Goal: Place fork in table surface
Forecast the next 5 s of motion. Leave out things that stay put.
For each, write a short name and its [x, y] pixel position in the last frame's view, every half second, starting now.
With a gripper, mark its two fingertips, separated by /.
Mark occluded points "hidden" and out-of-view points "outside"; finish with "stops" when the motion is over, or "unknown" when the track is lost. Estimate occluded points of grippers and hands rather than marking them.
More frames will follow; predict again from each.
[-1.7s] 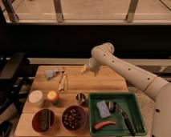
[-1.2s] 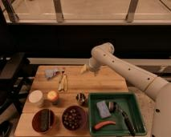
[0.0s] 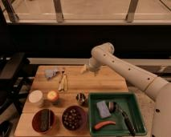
robot's right gripper: [96, 76]/[82, 74] [96, 76]/[82, 74] [96, 75]/[82, 74] [91, 72]/[78, 71] [82, 69]/[70, 70] [72, 69]/[60, 73] [72, 69]/[60, 73] [69, 68]/[56, 72] [67, 67]/[55, 72] [67, 69]/[55, 73] [67, 72]/[56, 76]

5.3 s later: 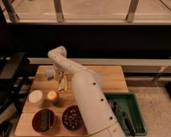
metal fork: [62, 76] [61, 76] [61, 77] [61, 77] [60, 75] [63, 70] [74, 71] [84, 75] [84, 75] [88, 77] [92, 78]
yellow banana peel: [64, 83] [64, 83] [70, 83] stops
robot's right gripper: [67, 74]/[56, 78] [63, 76]/[60, 77] [62, 77]/[61, 77] [61, 77]/[61, 77] [61, 74]/[60, 74] [64, 69]/[63, 69] [75, 69]/[75, 69] [85, 73]/[85, 73] [85, 73]/[84, 73] [89, 74]/[88, 74] [95, 78]/[91, 76]

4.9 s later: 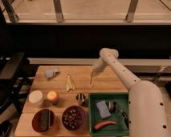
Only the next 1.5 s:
metal fork: [92, 78] [93, 80] [95, 82] [95, 82]
robot's right gripper: [94, 76]/[91, 75] [100, 81]/[90, 76] [101, 82]/[91, 77] [103, 79]/[91, 75]

